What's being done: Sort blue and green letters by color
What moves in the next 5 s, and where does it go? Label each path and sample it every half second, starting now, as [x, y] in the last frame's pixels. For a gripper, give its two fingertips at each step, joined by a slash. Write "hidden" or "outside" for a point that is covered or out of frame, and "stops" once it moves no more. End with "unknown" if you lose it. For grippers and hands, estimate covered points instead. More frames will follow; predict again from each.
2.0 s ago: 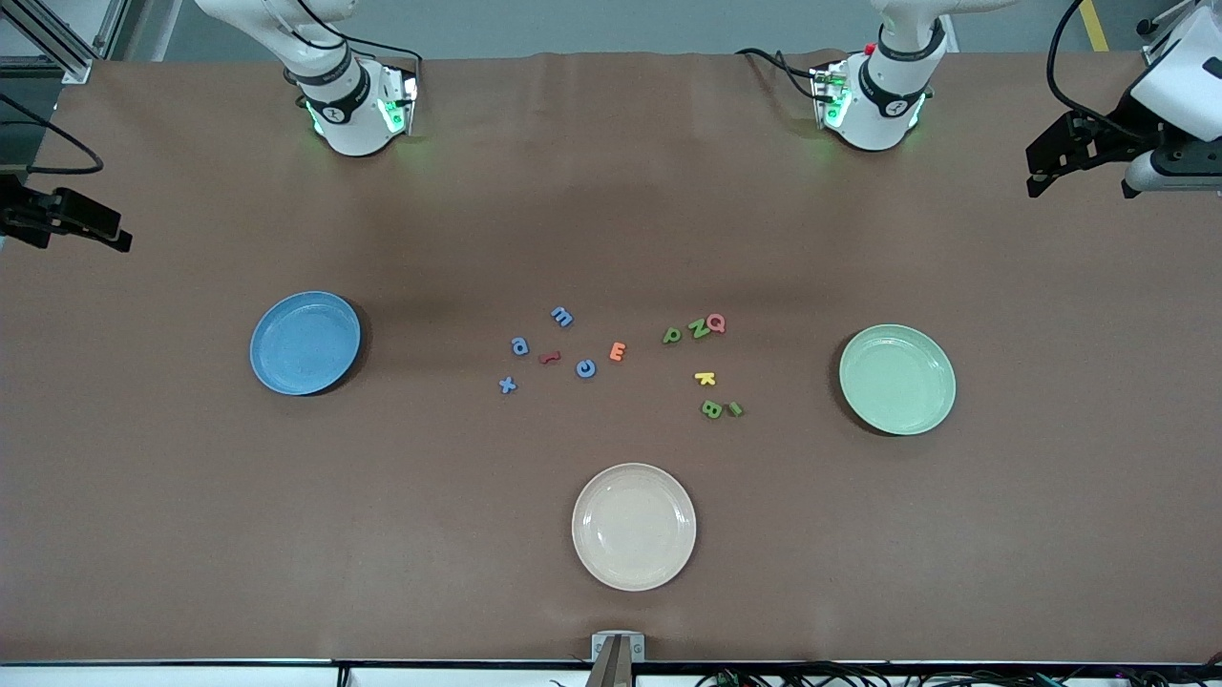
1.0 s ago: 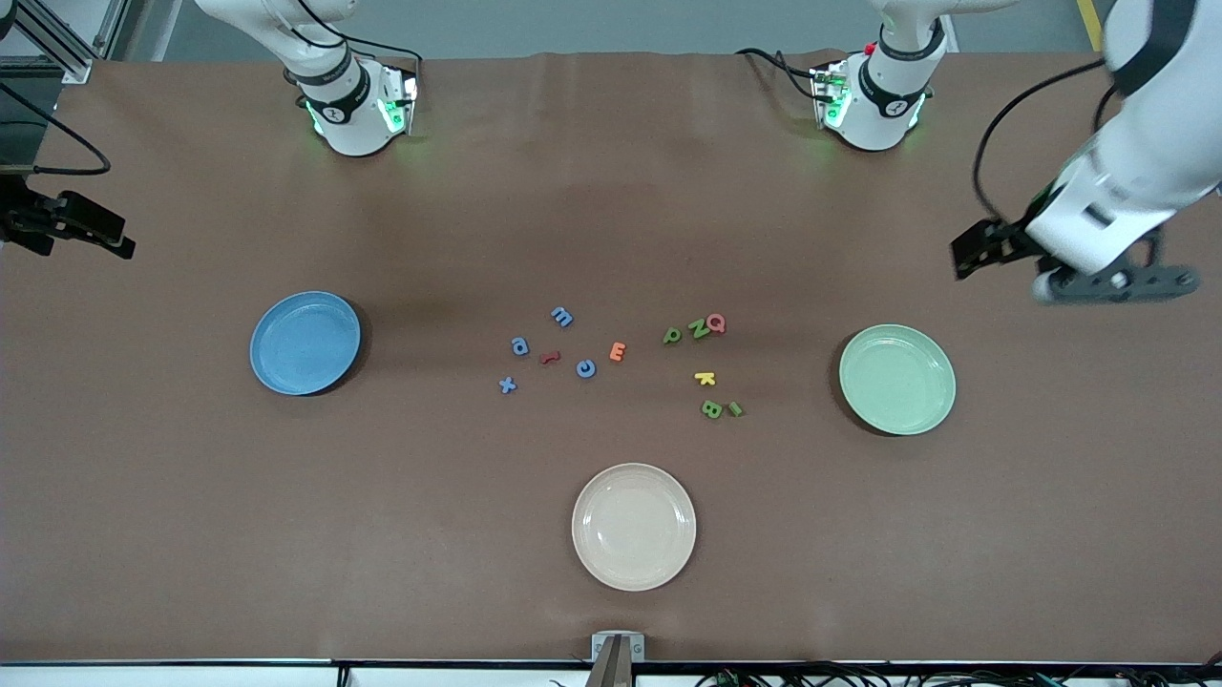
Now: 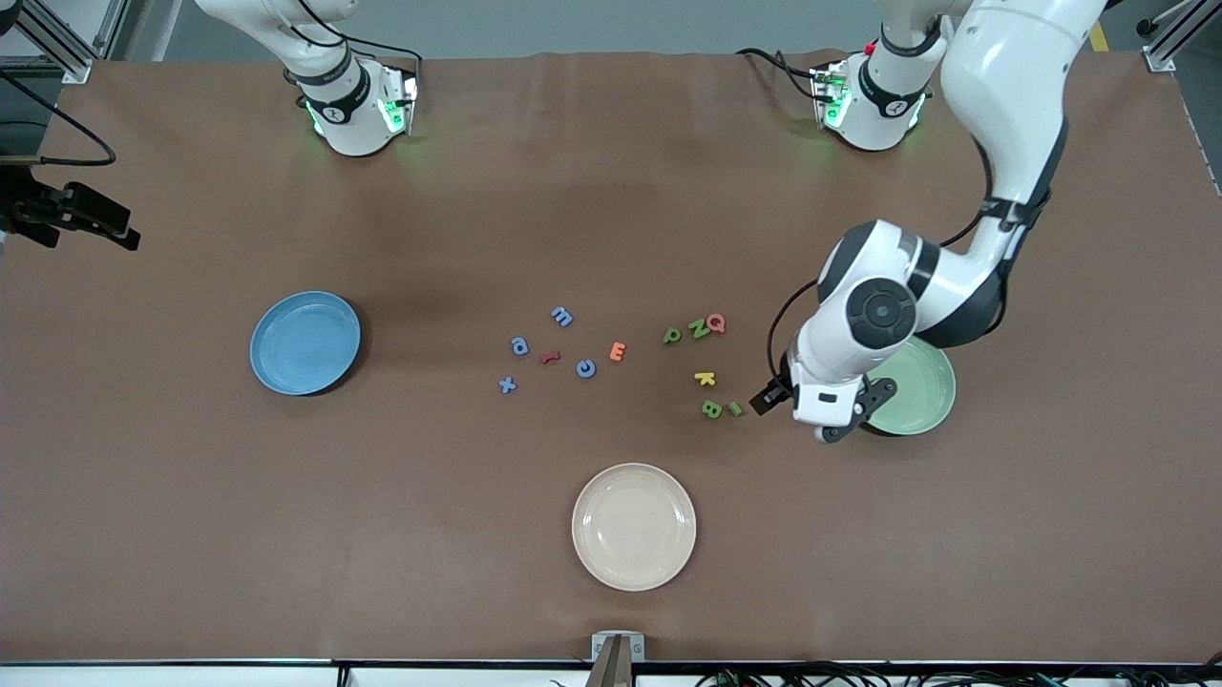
small green letter u: [735, 408] hidden hidden hidden hidden hidden [894, 378] hidden hidden hidden hidden
robot's left gripper: [763, 403]/[800, 373] [730, 411]/[756, 387] [729, 410]/[745, 395] [761, 410]/[765, 406] [854, 388]/[859, 385] [907, 373]/[912, 370] [897, 380]/[921, 367] [833, 401]/[877, 371] [753, 423]/[784, 387] [721, 431]/[743, 400] [701, 425]/[719, 399]
robot's right gripper: [62, 242]/[136, 244] [60, 252]/[135, 254] [140, 328]/[206, 328] [146, 337]/[212, 337] [210, 341]/[271, 349] [328, 364]/[380, 377] [440, 371]/[484, 384] [473, 382]/[514, 395] [486, 380]/[526, 386] stops

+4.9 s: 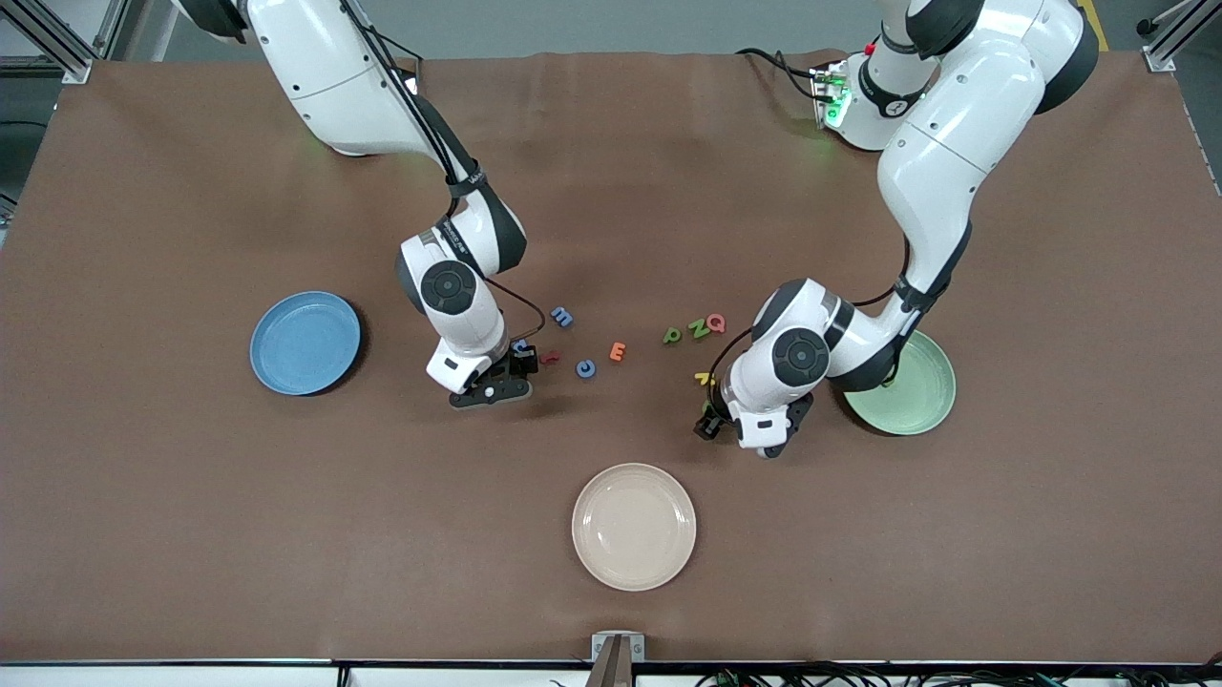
green letter B: [710, 408] hidden hidden hidden hidden [886, 376] [886, 376] hidden hidden [886, 376] [886, 376]
robot's left gripper: [702, 426]/[721, 398] [709, 421]/[717, 409] [758, 426]/[767, 414] [848, 405]/[860, 395] [876, 381]/[888, 372] [882, 379]/[894, 371] [885, 380]/[898, 372] [857, 393]/[896, 367] [778, 375]/[814, 345] [716, 351]/[736, 313] [692, 331]/[702, 293]
robot's right gripper: [488, 386]/[523, 378] [491, 388]/[519, 382] [499, 388]/[512, 385] [429, 392]/[443, 388] [300, 360]/[314, 355] [270, 340]/[305, 329] [298, 330]/[352, 323] [390, 331]/[444, 329] [465, 342]/[514, 345] [492, 341]/[539, 344] [505, 340]/[544, 342]

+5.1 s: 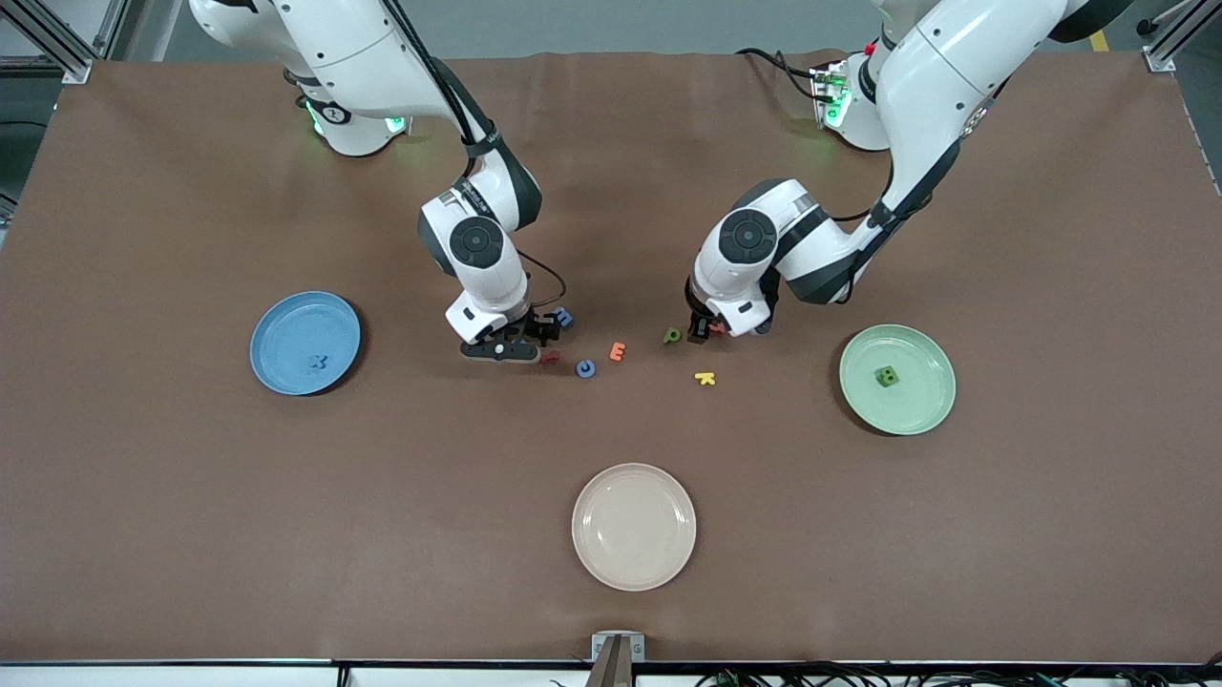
robot's left gripper: [693, 332]/[701, 294] [701, 343]/[702, 307] [704, 344]/[705, 310] [696, 339]/[697, 309] [694, 338]/[695, 322] [701, 356]/[704, 340] [770, 395]/[777, 378] [854, 413]/[866, 399] [908, 406]/[923, 393] [879, 386]/[893, 375] [886, 380]/[900, 370]
robot's right gripper: [506, 341]/[543, 342] [509, 343]/[540, 345] [503, 351]/[528, 353] [507, 353]/[523, 355] [510, 350]/[526, 353] [514, 348]/[530, 350] [435, 360]/[453, 360] [318, 352]/[336, 349] [282, 332]/[319, 326] [313, 326]/[364, 324] [421, 311]/[471, 318]

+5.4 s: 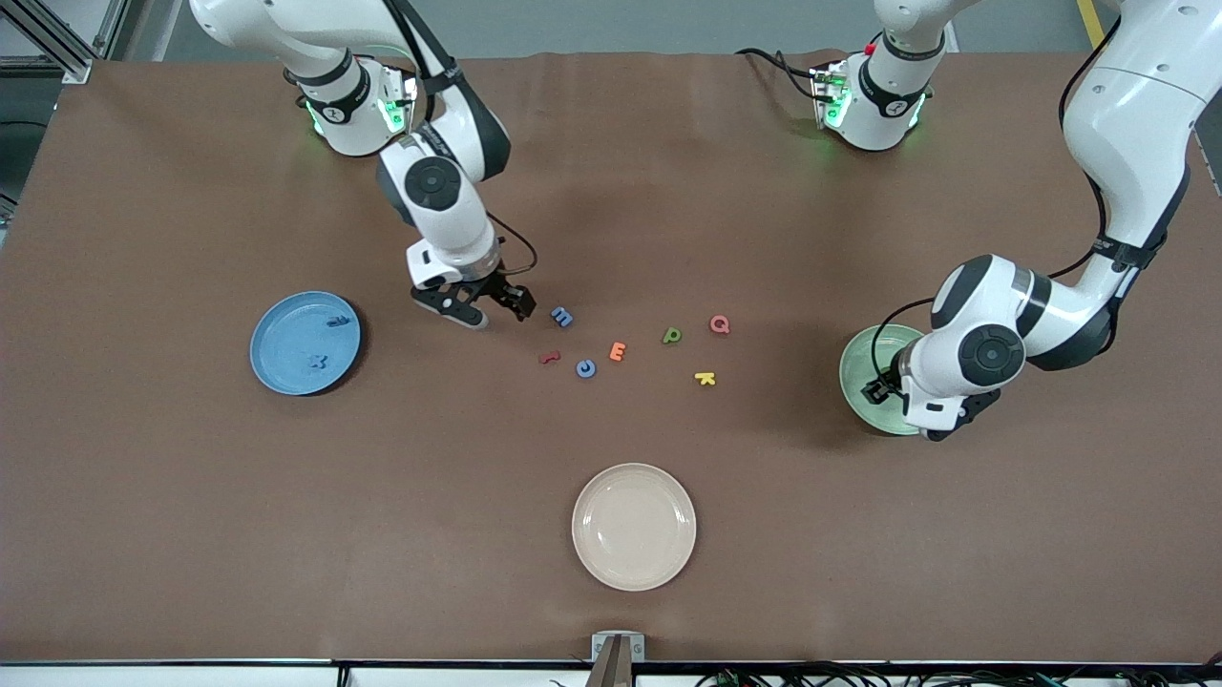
robot's left gripper: [875, 387]/[905, 364] [827, 387]/[867, 356] [727, 368]/[762, 336] [672, 351]/[698, 322] [661, 347]/[684, 321] [664, 352]/[686, 328] [665, 352]/[681, 334] [668, 352]/[676, 342] [689, 383]/[698, 373] [792, 404]/[803, 394] [887, 395]/[899, 386]
robot's right gripper: [477, 298]/[520, 316] [520, 295]/[555, 322] [542, 307]/[576, 334] [545, 307]/[577, 332] [548, 308]/[576, 330] [555, 312]/[572, 326] [526, 316]/[542, 328] [463, 326]/[482, 338] [347, 327]/[369, 335] [265, 320]/[288, 325] [239, 319]/[269, 326]

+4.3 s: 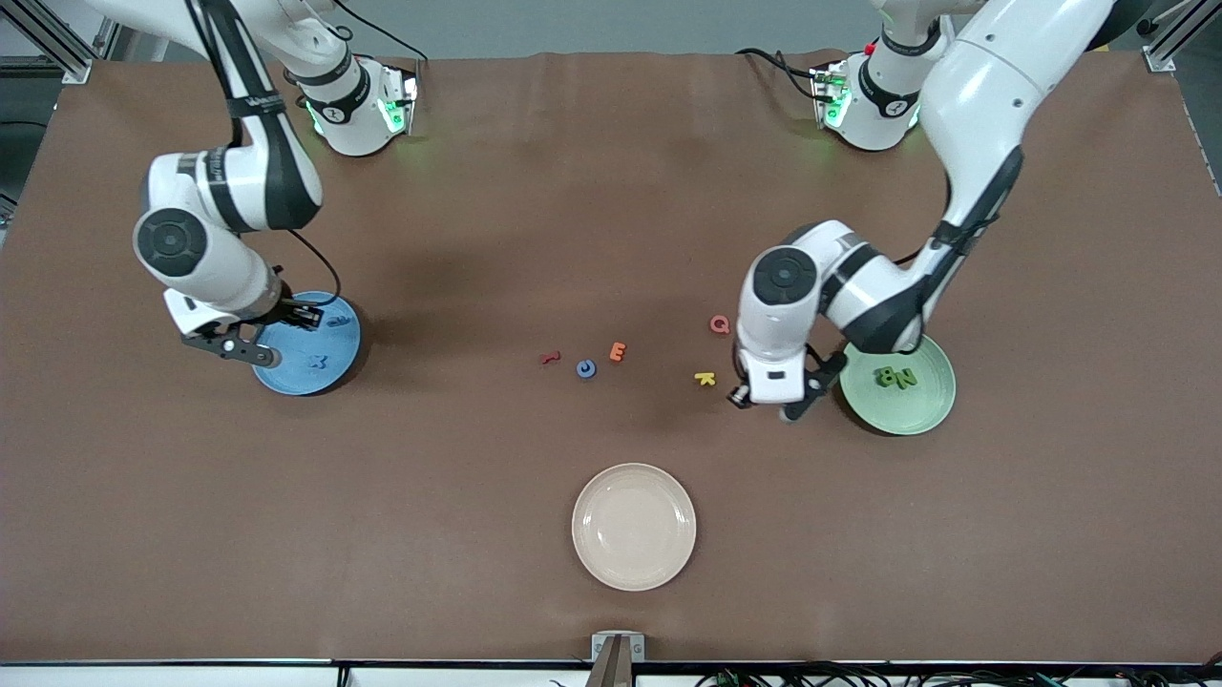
robot's left gripper: [752, 400]/[761, 390] [860, 401]/[871, 392] [897, 384]/[909, 376] [899, 388]/[930, 370] [933, 419]/[985, 396] [977, 424]/[1042, 400] [996, 389]/[1073, 368] [1034, 329]/[1118, 312] [1031, 269]/[1111, 256] stops
robot's right gripper: [287, 319]/[310, 325] [243, 320]/[265, 325] [229, 316]/[280, 328] [299, 319]/[348, 332] [423, 318]/[473, 332] [518, 353]/[555, 367] [544, 365]/[576, 378] [557, 358]/[589, 371] [569, 359]/[599, 373] [574, 360]/[600, 373] [582, 365]/[598, 373]

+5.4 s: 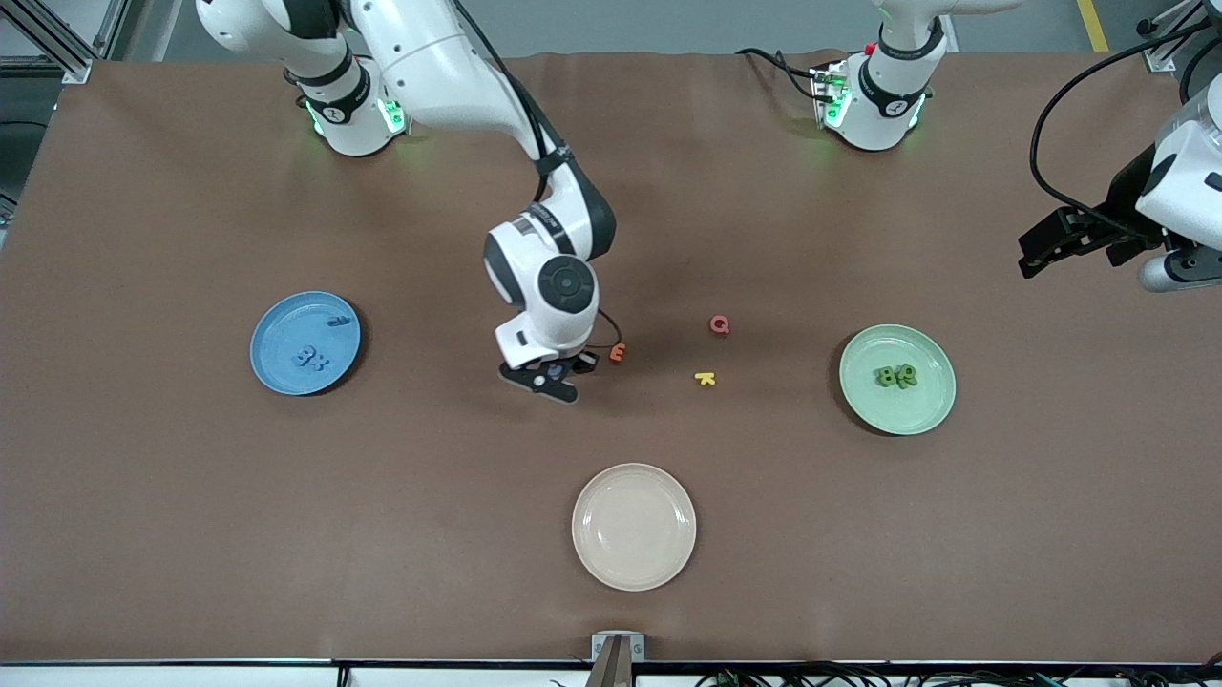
round blue letter G: [556, 372] hidden hidden hidden hidden hidden [317, 334] stops
robot's right gripper: [544, 361]/[562, 367] [441, 361]/[461, 365] [355, 342]/[375, 344] [304, 318]/[323, 318] [290, 308]/[308, 308] [272, 309]/[311, 309] [253, 320]/[304, 319] [194, 316]/[255, 312] [130, 312]/[199, 311] [125, 295]/[193, 294] [123, 274]/[195, 272]

